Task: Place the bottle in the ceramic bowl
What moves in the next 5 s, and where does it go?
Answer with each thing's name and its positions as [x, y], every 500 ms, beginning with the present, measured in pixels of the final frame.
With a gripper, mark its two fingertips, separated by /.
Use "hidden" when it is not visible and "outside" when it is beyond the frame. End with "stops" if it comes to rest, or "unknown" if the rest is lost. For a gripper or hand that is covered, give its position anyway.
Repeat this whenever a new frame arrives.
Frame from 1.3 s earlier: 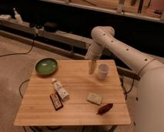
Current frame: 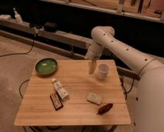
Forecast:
robot's right gripper: [91, 74]/[87, 61] [91, 74]/[87, 61] [92, 77]/[85, 64] [93, 81]/[80, 72] [89, 80]/[72, 76] [88, 79]/[71, 75] [84, 68]/[67, 66] [81, 69]/[64, 66] [79, 79]/[65, 75] [79, 84]/[64, 84] [71, 84]/[58, 86]

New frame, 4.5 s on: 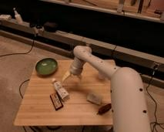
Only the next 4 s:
white labeled bottle: [61, 90] [61, 90] [61, 90] [61, 90] [63, 88] [62, 82] [58, 73] [53, 65] [48, 63]
robot's right gripper: [79, 84]/[64, 84] [71, 84]/[58, 86] [67, 85]/[53, 89] [61, 86]/[54, 88] [60, 82]/[60, 83] [62, 76]/[61, 76] [63, 65]/[61, 64] [58, 61]/[54, 58] [56, 61]/[48, 54]

